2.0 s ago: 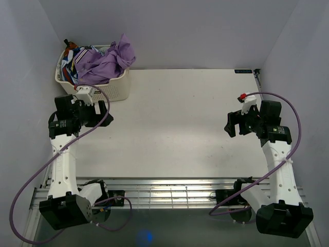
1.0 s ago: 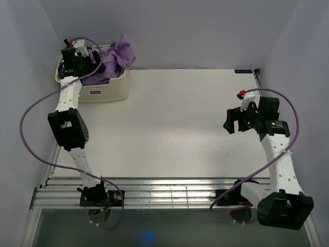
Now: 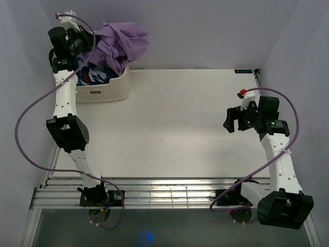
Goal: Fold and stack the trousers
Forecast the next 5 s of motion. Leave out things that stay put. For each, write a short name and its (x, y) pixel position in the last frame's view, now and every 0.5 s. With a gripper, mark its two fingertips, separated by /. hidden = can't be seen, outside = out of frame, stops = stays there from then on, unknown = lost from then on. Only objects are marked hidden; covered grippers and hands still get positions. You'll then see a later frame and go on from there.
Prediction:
purple trousers: (114, 46) (139, 42) (164, 116) (161, 140) (161, 140) (161, 140) (161, 137) (162, 139) (163, 146) stops
robot's left gripper: (100, 37)/(100, 37) (107, 10)/(107, 10) (155, 96)/(155, 96) (155, 110)/(166, 116) (124, 117)/(135, 121) (117, 132)/(127, 135) (126, 131)/(126, 131) (128, 113)/(128, 113) (126, 153)/(126, 153) (125, 152)/(125, 152) (125, 150)/(125, 150)
robot's right gripper: (224, 124)/(239, 119) (224, 123)/(238, 118) (223, 123)/(238, 118) (216, 126)/(228, 121) (193, 121)/(201, 114) (170, 123)/(177, 120) (170, 115)/(171, 114) (180, 104)/(187, 94) (175, 112)/(181, 105) (157, 122)/(163, 114) (157, 125)/(162, 119)

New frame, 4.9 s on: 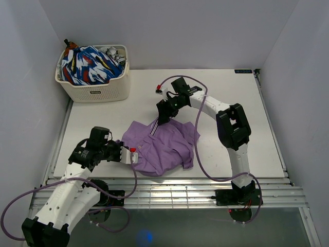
purple trousers: (161, 147) (161, 147) (161, 147) (164, 131) (171, 81) (166, 124) (165, 128) (165, 123) (169, 95) (172, 96) (171, 131)
robot's left gripper: (125, 150)/(125, 150) (126, 148)/(126, 148) (126, 148)/(126, 148) (124, 125)/(124, 125) (124, 68)/(124, 68) (131, 135)/(131, 135) (129, 143)/(129, 143) (128, 132)/(128, 132) (117, 68)/(117, 68) (89, 68)/(89, 68) (120, 89)/(120, 89)
robot's right gripper: (158, 124)/(163, 119) (153, 123)/(157, 118) (151, 126)/(155, 121) (169, 99)/(169, 99) (205, 59)/(205, 58) (198, 124)/(206, 116) (199, 137)/(207, 128) (190, 139)/(192, 137) (214, 68)/(214, 68) (261, 54)/(261, 54) (227, 82)/(227, 82)

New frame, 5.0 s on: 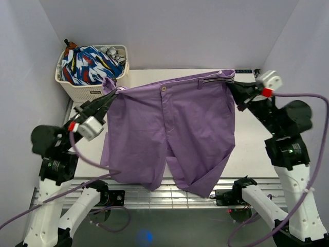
purple trousers: (171, 131) (173, 125) (220, 121) (226, 120) (226, 120) (226, 120) (213, 124) (214, 125) stops
robot's left gripper: (117, 89)/(117, 89) (145, 70)/(145, 70) (142, 71)/(154, 81) (126, 119)/(137, 125) (115, 111)/(126, 113) (112, 112)/(124, 113) (111, 110)/(123, 112) (132, 106)/(142, 114) (153, 101)/(159, 113) (163, 104)/(164, 109) (151, 106)/(151, 106)
robot's right gripper: (229, 79)/(229, 79) (225, 77)/(225, 77) (261, 100)/(262, 100) (234, 99)/(249, 93) (165, 109)/(172, 99) (170, 114)/(170, 113) (165, 92)/(165, 92) (208, 104)/(208, 104) (209, 112)/(209, 112) (210, 111)/(210, 111) (203, 99)/(203, 99)

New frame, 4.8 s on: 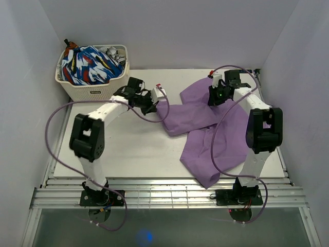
purple trousers: (216, 127) (212, 128) (208, 128) (207, 128) (201, 127) (198, 126) (197, 125) (189, 117) stops
robot's left gripper: (156, 111)/(156, 111) (144, 113)/(144, 113) (126, 113)/(133, 116) (127, 132)/(131, 135) (100, 134)/(103, 134) (92, 124)/(103, 126) (93, 119)/(104, 121) (113, 111)/(122, 118) (162, 121)/(168, 131) (176, 128)/(184, 133) (187, 127)/(190, 128)
robot's right gripper: (209, 104)/(209, 104) (195, 98)/(195, 98) (189, 104)/(200, 98) (221, 104)/(231, 100) (223, 118)/(232, 112) (188, 154)/(191, 142) (190, 165)/(190, 163) (204, 114)/(204, 113) (241, 122)/(241, 122) (239, 124)/(239, 124) (238, 127)/(238, 127)

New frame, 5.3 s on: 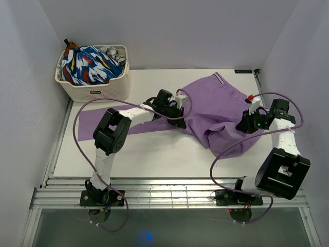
purple trousers: (189, 116) (188, 122) (182, 126) (179, 123) (177, 113) (177, 121) (170, 128) (172, 131) (175, 138) stops
robot's left gripper: (185, 127)/(185, 127) (133, 102)/(133, 102) (102, 129)/(102, 129) (88, 110)/(88, 110) (73, 118)/(73, 118) (79, 145)/(81, 151) (64, 121)/(77, 132) (93, 126)/(101, 129) (99, 125)/(106, 126) (98, 126)/(104, 126) (76, 129)/(88, 127)
robot's right gripper: (236, 127)/(237, 127) (231, 119)/(242, 113) (221, 132)/(229, 128) (224, 130)/(233, 127) (223, 129)/(232, 128) (224, 132)/(232, 129) (225, 117)/(237, 111) (235, 122)/(240, 120) (223, 129)/(226, 127) (219, 117)/(222, 115) (236, 118)/(243, 116)

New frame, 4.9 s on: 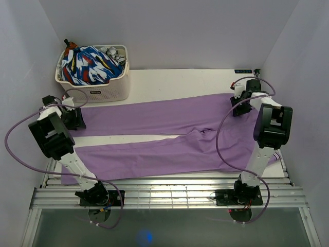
robot's left gripper: (77, 128)/(86, 127) (73, 131)/(87, 133) (79, 160)/(90, 160) (78, 142)/(88, 141) (84, 117)/(95, 120) (92, 124)/(101, 126) (88, 129)/(99, 132) (82, 111)/(93, 114) (73, 103)/(83, 106) (75, 109)/(85, 113) (75, 108)/(85, 113)
robot's right gripper: (235, 116)/(239, 115) (238, 118)/(246, 114) (237, 148)/(243, 145) (239, 141)/(246, 138) (237, 103)/(244, 100) (230, 121)/(235, 118) (234, 115)/(244, 107) (246, 110)/(254, 101) (248, 108)/(249, 107) (248, 111)/(248, 111) (248, 111)/(248, 111)

